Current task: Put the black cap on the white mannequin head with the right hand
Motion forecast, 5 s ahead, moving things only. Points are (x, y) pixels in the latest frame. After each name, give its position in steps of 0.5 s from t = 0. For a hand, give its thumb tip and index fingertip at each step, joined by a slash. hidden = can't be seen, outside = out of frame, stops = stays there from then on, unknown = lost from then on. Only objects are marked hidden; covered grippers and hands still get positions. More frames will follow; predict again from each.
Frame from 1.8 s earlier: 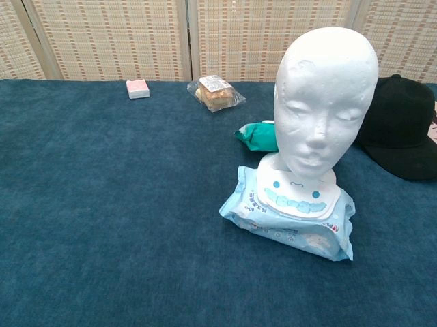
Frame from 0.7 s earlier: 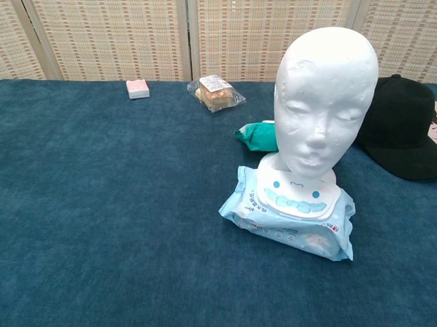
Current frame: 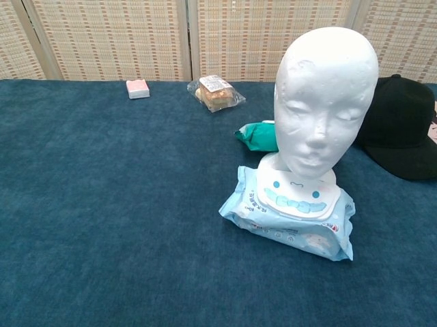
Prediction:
black baseball cap: (400, 127) (400, 127) (400, 127) (400, 127) (400, 127) (400, 127) (400, 127) (398, 123) (392, 110) (385, 94) (383, 88)
five-fingered robot hand: outside outside outside outside outside outside outside outside outside (430, 117)/(436, 106) (426, 106)/(435, 87)

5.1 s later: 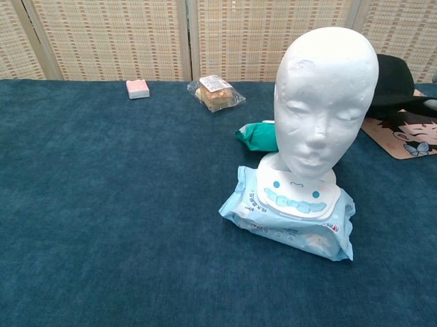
black baseball cap: (382, 87) (382, 86) (384, 87) (392, 87) (409, 75) (414, 50) (387, 34) (357, 25) (331, 28) (338, 28) (340, 28)
five-fingered robot hand: (425, 104)/(434, 82) (430, 94)/(435, 83) (430, 93)/(433, 82) outside outside outside outside outside outside outside outside

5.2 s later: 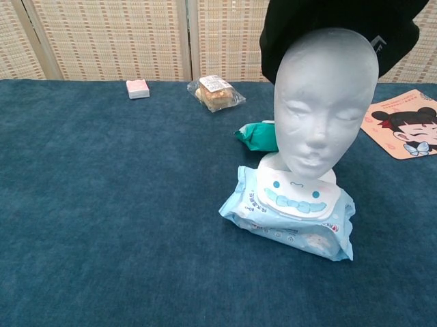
black baseball cap: (339, 29) (337, 33) (333, 38) (331, 44) (330, 53) (329, 66) (328, 76) (330, 79) stops
five-fingered robot hand: outside (334, 0)/(328, 0) (319, 7)/(313, 1) (310, 32)/(307, 16) (310, 65)/(309, 50) (314, 94)/(311, 81) (314, 116)/(304, 97) (316, 126)/(292, 92) (348, 123)/(308, 43) (378, 114)/(349, 25) outside

